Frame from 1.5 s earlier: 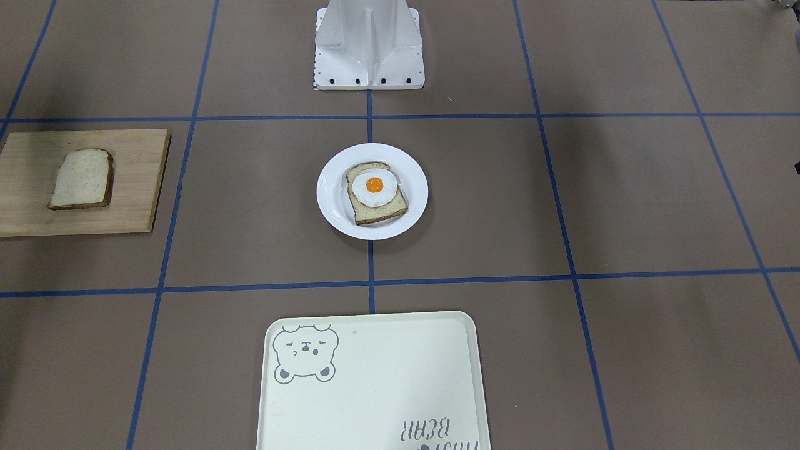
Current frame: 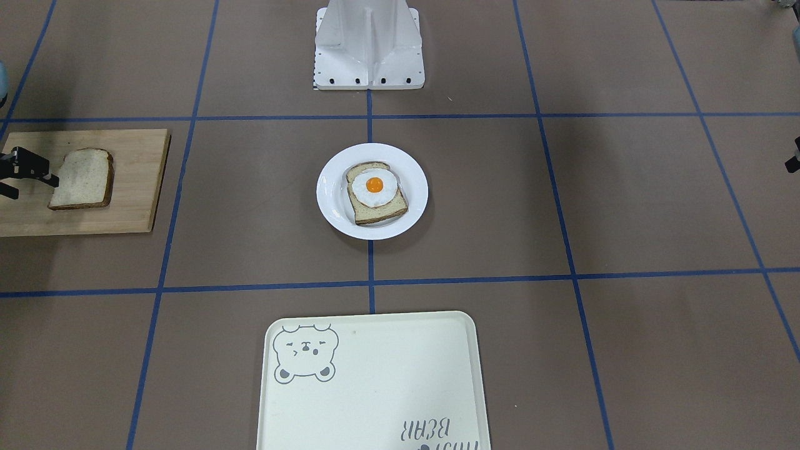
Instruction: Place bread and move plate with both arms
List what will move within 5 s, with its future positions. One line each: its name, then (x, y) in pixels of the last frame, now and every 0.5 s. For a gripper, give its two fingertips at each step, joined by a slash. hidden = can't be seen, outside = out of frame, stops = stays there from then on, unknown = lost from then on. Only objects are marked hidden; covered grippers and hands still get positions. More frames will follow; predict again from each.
plain bread slice: (82, 179) (82, 179) (82, 179) (85, 178) (90, 178) (118, 177) (162, 177) (205, 177) (267, 172) (342, 163) (372, 164)
robot's left gripper: outside/(788, 169) outside/(789, 167) outside/(790, 163) outside/(790, 160) outside/(789, 159) outside/(785, 159) stops
robot's right gripper: (56, 183)/(18, 195) (69, 181)/(37, 190) (68, 184)/(52, 189) (71, 184)/(57, 188) (64, 187)/(63, 187) (66, 181)/(66, 181) (81, 172)/(81, 172) (145, 178)/(145, 178) (261, 168)/(261, 168) (339, 157)/(338, 157) (353, 168)/(352, 168)

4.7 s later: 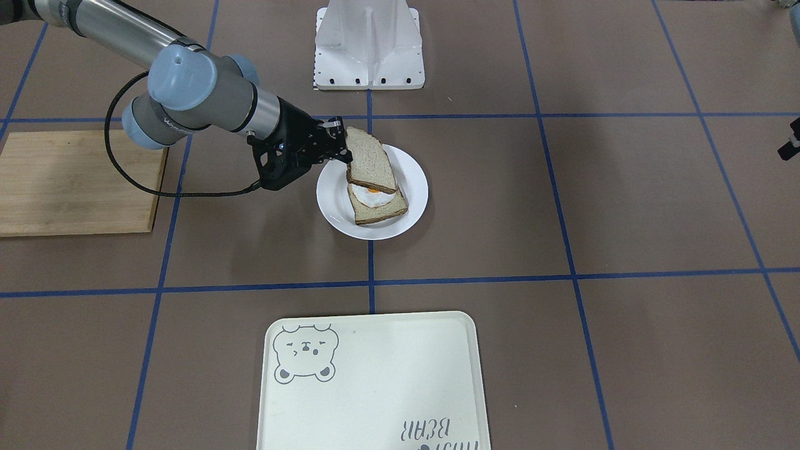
plain bread slice: (370, 160) (373, 166) (376, 172) (375, 177) (372, 181) stops
robot's left gripper: outside/(782, 156) outside/(781, 153) outside/(781, 153) outside/(780, 153) (778, 168)/(739, 162) (627, 171)/(595, 168) (511, 168)/(482, 168) (477, 166)/(450, 166) (459, 168)/(433, 169) (445, 175)/(422, 175) (430, 176)/(410, 175)
robot's right gripper: (349, 159)/(348, 159) (356, 172)/(355, 172) (356, 175)/(355, 175) (355, 178)/(352, 180) (349, 178)/(319, 196) (250, 212)/(213, 229) (147, 234)/(109, 249) (61, 240)/(15, 255) outside outside outside

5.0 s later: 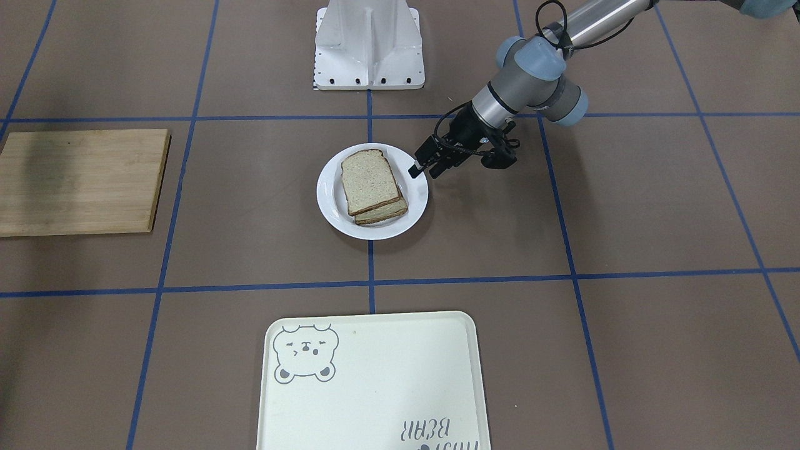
plain bread slice: (370, 183) (370, 183) (370, 183) (369, 183) (367, 183) (363, 183) (356, 182) (364, 205) (392, 266) (421, 328) (424, 364)
white plate with egg toast: (372, 191) (372, 191) (372, 191) (372, 191) (370, 191) (367, 191) (362, 190) (371, 212) (401, 271) (431, 331) (436, 366)
robot's left gripper: (431, 176)/(411, 175) (420, 176)/(405, 175) (417, 174)/(403, 173) (412, 172)/(403, 172) (408, 170)/(402, 170) (405, 168)/(402, 168) (399, 165)/(398, 164) (398, 164)/(398, 164) (440, 218)/(440, 218) (457, 282)/(457, 282) (442, 313)/(442, 313)

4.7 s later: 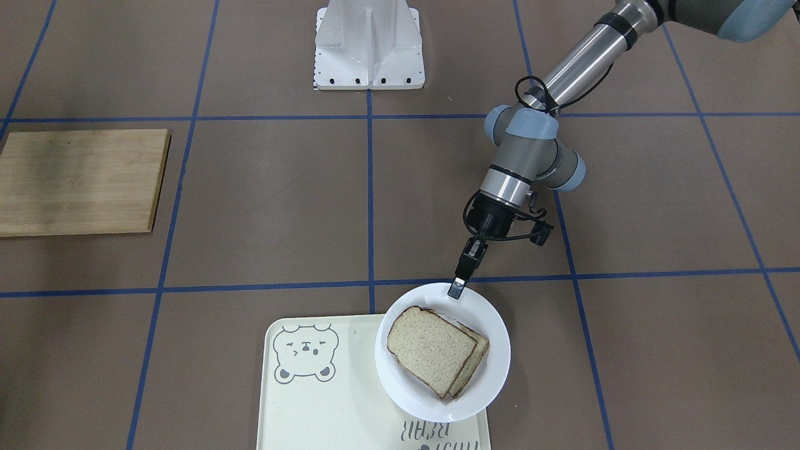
plain bread slice: (431, 350) (420, 373) (417, 382) stops
white plate with egg toast: (442, 352) (432, 373) (428, 381) stops
robot's left gripper: (454, 296)/(453, 296) (436, 319)/(436, 320) (432, 326)/(432, 327) (439, 298)/(437, 308) (482, 252)/(480, 260) (589, 218)/(585, 218) (715, 211)/(683, 209) outside/(763, 208) outside/(785, 184) outside/(770, 170) outside/(769, 170)

